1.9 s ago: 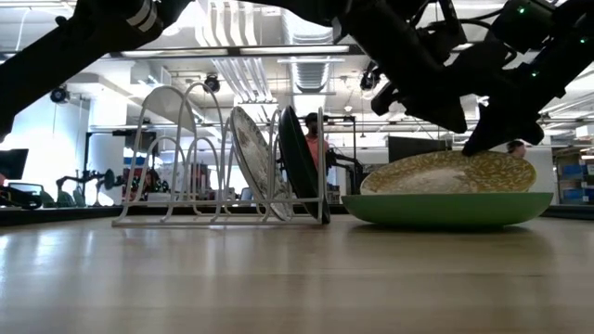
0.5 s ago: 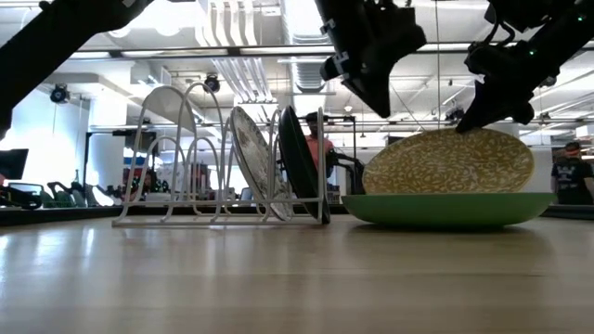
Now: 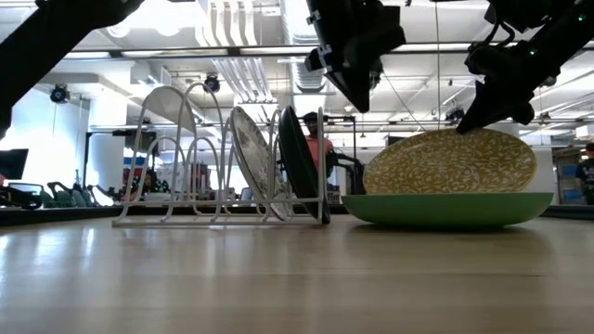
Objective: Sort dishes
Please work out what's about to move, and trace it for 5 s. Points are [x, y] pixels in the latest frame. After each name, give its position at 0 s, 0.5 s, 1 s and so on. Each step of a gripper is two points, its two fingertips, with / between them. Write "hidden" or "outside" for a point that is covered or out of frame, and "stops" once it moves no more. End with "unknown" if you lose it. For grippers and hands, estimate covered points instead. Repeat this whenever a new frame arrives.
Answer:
yellow speckled plate: [450, 171] [450, 171] [448, 163] [451, 162] [453, 162] [452, 162] [453, 161] [453, 161] [455, 161] [459, 161] [462, 159]
robot's left gripper: [364, 110]/[364, 110] [367, 79]/[367, 79] [399, 37]/[399, 37] [374, 87]/[374, 87] [381, 101]/[383, 98] [390, 126]/[396, 118] [383, 129]/[388, 122] [381, 126]/[386, 118] [390, 139]/[395, 130] [407, 147]/[413, 138] [414, 145]/[418, 139]
robot's right gripper: [459, 132]/[459, 132] [459, 132]/[459, 132] [453, 118]/[453, 118] [453, 117]/[453, 117] stops

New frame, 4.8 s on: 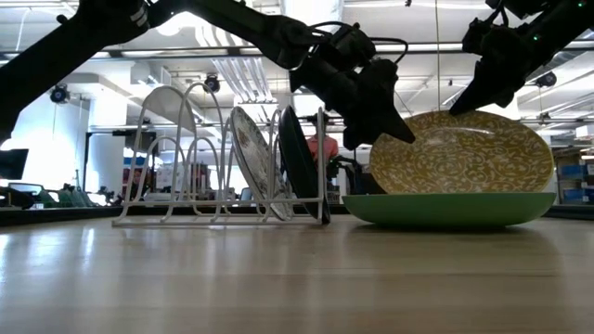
yellow speckled plate: [461, 161] [463, 157] [463, 151] [452, 126] [432, 87] [354, 14] [291, 21] [275, 14] [250, 20] [243, 44] [237, 68]
robot's left gripper: [411, 148]/[417, 139] [416, 142]/[416, 141] [416, 127]/[417, 127] [412, 99]/[412, 99] [394, 51]/[395, 51] outside outside outside outside [216, 21]/[216, 21] [216, 38]/[217, 38]
robot's right gripper: [451, 114]/[451, 114] [450, 113]/[450, 113] [451, 100]/[452, 102] [443, 58]/[446, 68] [462, 13]/[464, 29] [463, 24]/[465, 39] [454, 42]/[456, 56] [451, 49]/[454, 62] [450, 59]/[453, 72] [447, 57]/[451, 70] [444, 65]/[448, 77]

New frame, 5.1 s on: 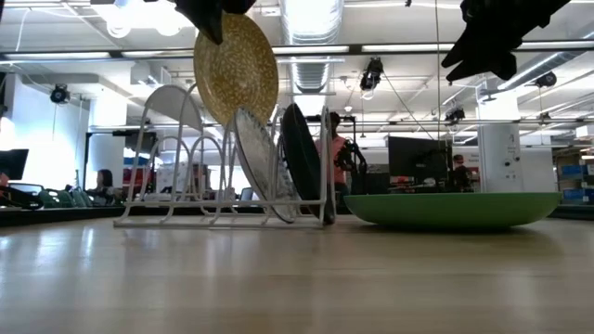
yellow speckled plate: [236, 73] [245, 93] [251, 112] [245, 123] [234, 138] [225, 150] [222, 160] stops
robot's left gripper: [219, 41]/[219, 41] [229, 60]/[229, 60] [236, 75]/[236, 76] [228, 86]/[229, 87] [216, 99]/[216, 99] [205, 111]/[206, 111] [203, 122]/[203, 122] [200, 126]/[205, 127] [191, 130]/[197, 132] [185, 129]/[198, 132] [186, 120]/[207, 126]
robot's right gripper: [443, 68]/[447, 80] [439, 75]/[444, 86] [437, 73]/[442, 85] [437, 78]/[442, 89] [434, 82]/[439, 93] [431, 92]/[436, 103] [412, 109]/[418, 121] [388, 127]/[393, 136] [384, 133]/[388, 140] [380, 128]/[386, 138] [380, 127]/[385, 136]

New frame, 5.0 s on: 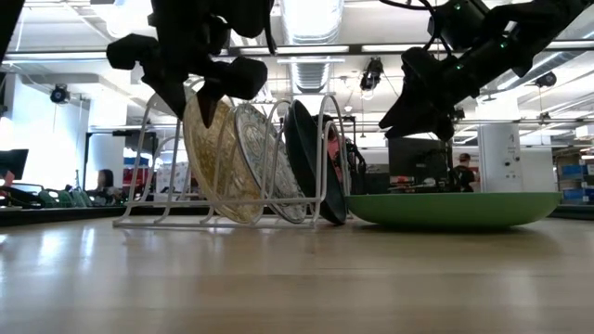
robot's left gripper: [186, 120]/[207, 126] [173, 128]/[195, 134] [149, 136]/[170, 145] [187, 97]/[208, 100] [238, 17]/[258, 13] [235, 22]/[254, 19] [236, 19]/[256, 17] [235, 23]/[254, 21] [236, 21]/[255, 20] [250, 17]/[268, 16] [255, 14]/[273, 13]
robot's right gripper: [380, 127]/[385, 136] [380, 128]/[384, 135] [379, 126]/[384, 135] [355, 130]/[356, 133] [340, 142]/[340, 142] [342, 143]/[342, 143] [335, 147]/[335, 147] [333, 147]/[333, 147] [373, 136]/[373, 136] [429, 123]/[429, 123] [450, 165]/[454, 169]

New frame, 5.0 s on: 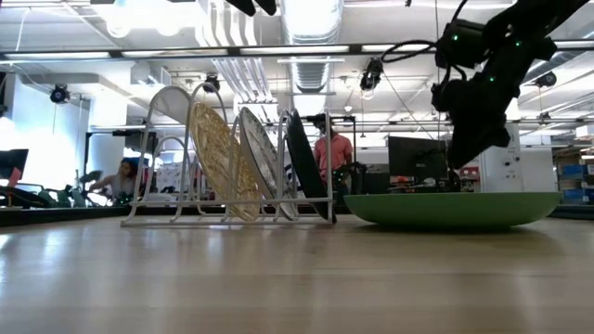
large light green plate: [453, 209] [453, 209] [453, 209] [453, 209] [442, 209] stops
robot's left gripper: [255, 14]/[273, 13] [255, 14]/[273, 13] [256, 13]/[274, 13] [257, 13]/[274, 13] [257, 13]/[274, 14] [266, 17]/[284, 16] [275, 12]/[294, 9] [275, 12]/[293, 10] [274, 17]/[292, 16] [275, 27]/[293, 27] [277, 30]/[295, 29]
robot's right gripper: [450, 165]/[454, 169] [459, 188]/[465, 193] [456, 198]/[462, 202] [455, 210]/[461, 212] [443, 212]/[445, 213] [444, 200]/[445, 200] [444, 192]/[444, 192] [444, 192]/[446, 194] [448, 204]/[453, 207] [449, 212]/[451, 213] [451, 196]/[451, 196]

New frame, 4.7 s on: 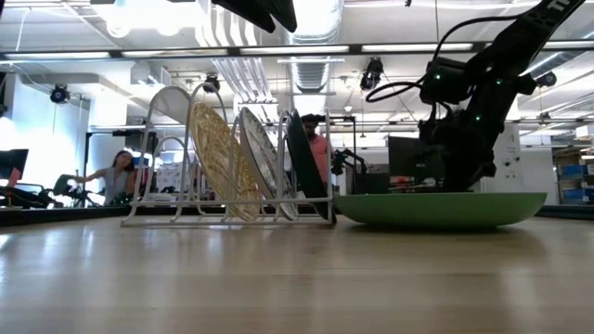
large light green plate: [440, 209] [440, 209] [440, 209] [440, 209] [442, 209] [446, 209] [450, 209] [453, 209] [455, 207] [460, 205] [463, 205]
robot's left gripper: [276, 30]/[294, 29] [279, 29]/[298, 27] [322, 63]/[338, 55] [407, 133]/[407, 133] [405, 213]/[405, 213] [418, 216]/[418, 216] [426, 218]/[426, 218] [434, 225]/[434, 225] [438, 210]/[438, 210] [450, 185]/[450, 185] [464, 156]/[464, 156]
robot's right gripper: [447, 208]/[447, 208] [452, 189]/[452, 189] [461, 192]/[461, 192] [467, 195]/[469, 197] [466, 196]/[471, 200] [468, 206]/[473, 211] [460, 214]/[465, 218] [460, 216]/[463, 219] [460, 207]/[460, 208] [465, 193]/[465, 193] [467, 196]/[467, 196]

